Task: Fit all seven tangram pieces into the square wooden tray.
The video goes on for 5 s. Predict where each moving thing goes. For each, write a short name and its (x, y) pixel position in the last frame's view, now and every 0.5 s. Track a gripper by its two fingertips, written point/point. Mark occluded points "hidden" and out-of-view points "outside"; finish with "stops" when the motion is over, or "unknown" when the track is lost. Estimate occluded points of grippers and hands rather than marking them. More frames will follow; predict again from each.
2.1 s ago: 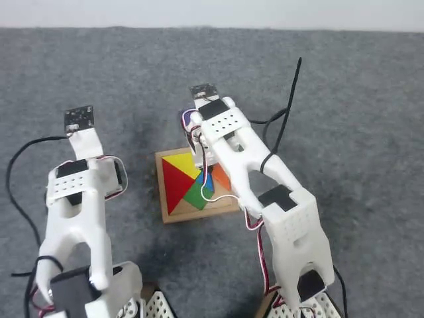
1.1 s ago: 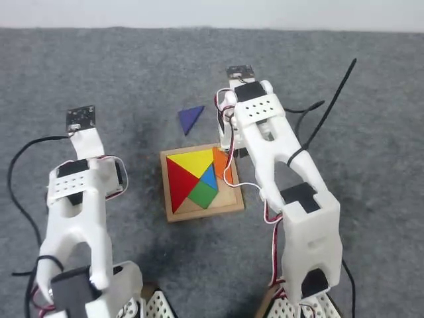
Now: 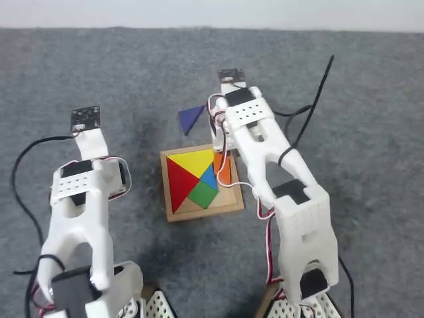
orange parallelogram piece: (222, 166) (222, 168) (222, 167) (222, 166) (224, 186) (226, 189) (226, 189) (225, 183) (223, 175) hidden (219, 166)
right gripper: (228, 156)/(235, 155) (212, 158)/(219, 156) (223, 148)/(230, 146) (213, 155)/(221, 153) (217, 156)/(225, 154) (241, 141)/(249, 140) (233, 182)/(241, 179) (231, 184)/(239, 182) (232, 174)/(240, 171) (228, 184)/(236, 182) (230, 182)/(238, 179)

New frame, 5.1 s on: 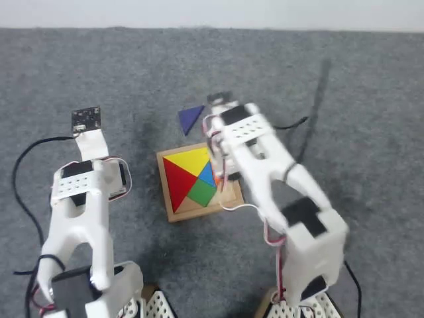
left gripper: (102, 187)/(110, 186) (147, 169)/(155, 170) (169, 136)/(177, 137) (186, 110)/(195, 110) (187, 111)/(196, 110) (189, 113)/(197, 113) (189, 115)/(197, 117) (188, 117)/(197, 120) (183, 116)/(192, 123) (177, 115)/(188, 125) (179, 106)/(195, 118)
right gripper: (231, 180)/(238, 177) (276, 179)/(284, 178) (276, 180)/(283, 179) (275, 181)/(283, 180) (275, 181)/(283, 180) (275, 181)/(283, 180) (273, 181)/(281, 180) stops

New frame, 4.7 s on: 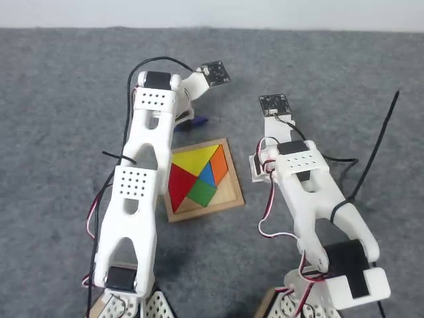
purple triangle piece: (187, 122) (187, 122) hidden (172, 134) (142, 151) (121, 169) (116, 173) stops
left gripper: (176, 115)/(187, 126) (182, 99)/(201, 113) (187, 115)/(196, 122) (170, 124)/(179, 130) (145, 140)/(154, 146) (118, 155)/(127, 162) (100, 162)/(106, 177) (104, 164)/(109, 186) (108, 164)/(113, 185) (110, 164)/(116, 182) (111, 163)/(117, 181)

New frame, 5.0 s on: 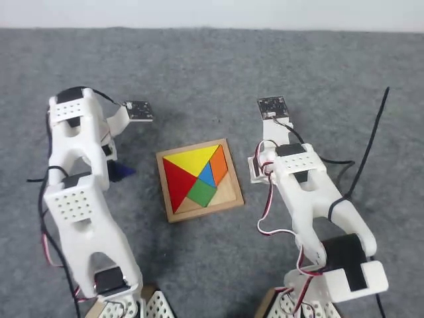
purple triangle piece: (115, 172) (114, 170) (115, 171) (114, 178) (114, 178) (110, 168) (110, 169) (111, 172) (109, 175) (110, 186) (111, 196)
left gripper: (111, 163)/(117, 181) (111, 162)/(117, 180) (110, 162)/(115, 179) (111, 170)/(115, 188) (111, 170)/(115, 185) (109, 161)/(114, 178) (108, 163)/(112, 180) (107, 165)/(111, 182) (106, 166)/(110, 181) (105, 173)/(109, 185) (106, 181)/(109, 192)

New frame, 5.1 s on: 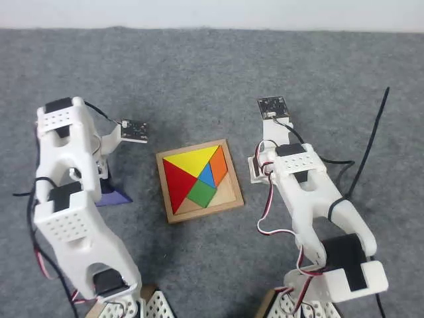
purple triangle piece: (111, 198) (112, 201) (115, 213) (116, 215) hidden hidden hidden hidden hidden hidden hidden
left gripper: (106, 183)/(109, 193) (106, 185)/(109, 196) (109, 200)/(112, 210) (110, 205)/(113, 215) (120, 201)/(122, 212) (137, 194)/(134, 203) (153, 188)/(147, 195) (182, 188)/(174, 193) (193, 193)/(185, 197) (189, 195)/(181, 197) (185, 193)/(176, 192)
right gripper: (270, 183)/(278, 182) (270, 183)/(278, 182) (270, 183)/(278, 182) (270, 183)/(278, 182) (270, 183)/(278, 182) (270, 183)/(278, 182) (270, 183)/(278, 182) (279, 180)/(287, 180) (289, 178)/(297, 178) stops

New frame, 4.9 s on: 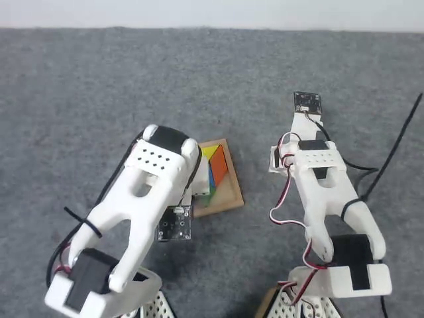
left gripper: (183, 193)/(174, 193) (193, 192)/(184, 191) (212, 191)/(203, 189) (217, 193)/(207, 192) (221, 194)/(211, 194) (228, 194)/(218, 194) (235, 194)/(225, 195) (234, 192)/(224, 194) (221, 189)/(211, 191) (207, 186)/(197, 189) (185, 182)/(177, 187)
right gripper: (289, 178)/(297, 178) (289, 178)/(297, 178) (289, 178)/(297, 178) (289, 178)/(297, 178) (289, 178)/(297, 178) (289, 178)/(297, 178) (289, 178)/(297, 178) (287, 178)/(295, 178) (283, 179)/(291, 179) (278, 180)/(286, 180) (266, 185)/(274, 183)

